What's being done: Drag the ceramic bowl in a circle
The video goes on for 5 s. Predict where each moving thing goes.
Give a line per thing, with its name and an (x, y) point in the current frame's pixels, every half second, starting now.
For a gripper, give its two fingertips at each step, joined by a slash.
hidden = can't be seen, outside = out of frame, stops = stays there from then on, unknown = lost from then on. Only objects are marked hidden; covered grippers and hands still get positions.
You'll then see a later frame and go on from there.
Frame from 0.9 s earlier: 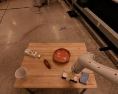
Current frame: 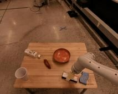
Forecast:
red ceramic bowl: (62, 56) (62, 56) (62, 56) (62, 56) (62, 56) (62, 56) (62, 56) (62, 56) (62, 56) (65, 58) (72, 60)
robot's right gripper: (72, 69)/(67, 80) (72, 69)/(67, 80) (72, 69)/(67, 80) (74, 67)/(69, 76) (76, 62)/(69, 69) (76, 56)/(69, 62) (75, 53)/(68, 59) (73, 52)/(67, 58) (71, 54)/(67, 57) (71, 56)/(70, 56) (78, 57)/(78, 57)

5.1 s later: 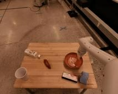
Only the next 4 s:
red ceramic bowl: (73, 61) (77, 65) (69, 65) (62, 60) (66, 56) (73, 57) (76, 61) (74, 63) (72, 65)
robot's right gripper: (80, 58)/(79, 58) (82, 62)/(81, 62) (71, 60)/(71, 61) (66, 55)/(65, 55) (71, 52)/(70, 52) (79, 53)/(79, 53) (82, 57)/(81, 57) (77, 59)/(76, 60) (76, 59)/(75, 60)

